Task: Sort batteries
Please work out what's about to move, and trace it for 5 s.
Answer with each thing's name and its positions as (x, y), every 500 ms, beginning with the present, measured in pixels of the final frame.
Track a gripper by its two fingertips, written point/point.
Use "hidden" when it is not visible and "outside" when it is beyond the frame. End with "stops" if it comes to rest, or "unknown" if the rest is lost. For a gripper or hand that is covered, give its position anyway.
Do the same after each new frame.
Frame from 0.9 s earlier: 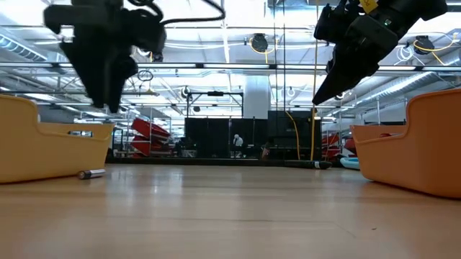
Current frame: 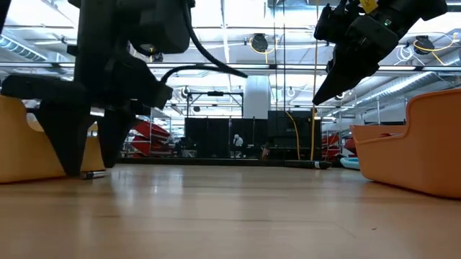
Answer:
black and silver battery: (94, 174) (95, 174) (97, 174) (102, 174) (109, 175) (91, 112) hidden hidden hidden hidden hidden
robot's left gripper: (108, 168)/(75, 177) (113, 165)/(77, 176) (125, 168)/(79, 175) (124, 176)/(95, 178) (112, 183)/(104, 183) (94, 120)/(94, 120) (48, 140)/(34, 140) (121, 68)/(112, 58) (137, 53)/(134, 47) (136, 55)/(136, 54) (131, 47)/(131, 47)
robot's right gripper: (316, 99)/(315, 102) (316, 99)/(314, 102) (315, 99)/(314, 101) (316, 99)/(314, 101) (316, 98)/(314, 101) (316, 96)/(314, 99) (319, 88)/(316, 92) (335, 12)/(330, 21) (372, 15)/(370, 19) (368, 23)/(368, 24) (365, 35)/(365, 36)

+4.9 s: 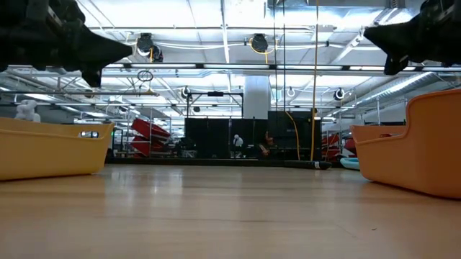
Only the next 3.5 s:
robot's left gripper: (131, 48)/(131, 48) (129, 66)/(129, 66) (121, 102)/(121, 102) stops
robot's right gripper: (367, 29)/(366, 29) (364, 45)/(364, 45) stops

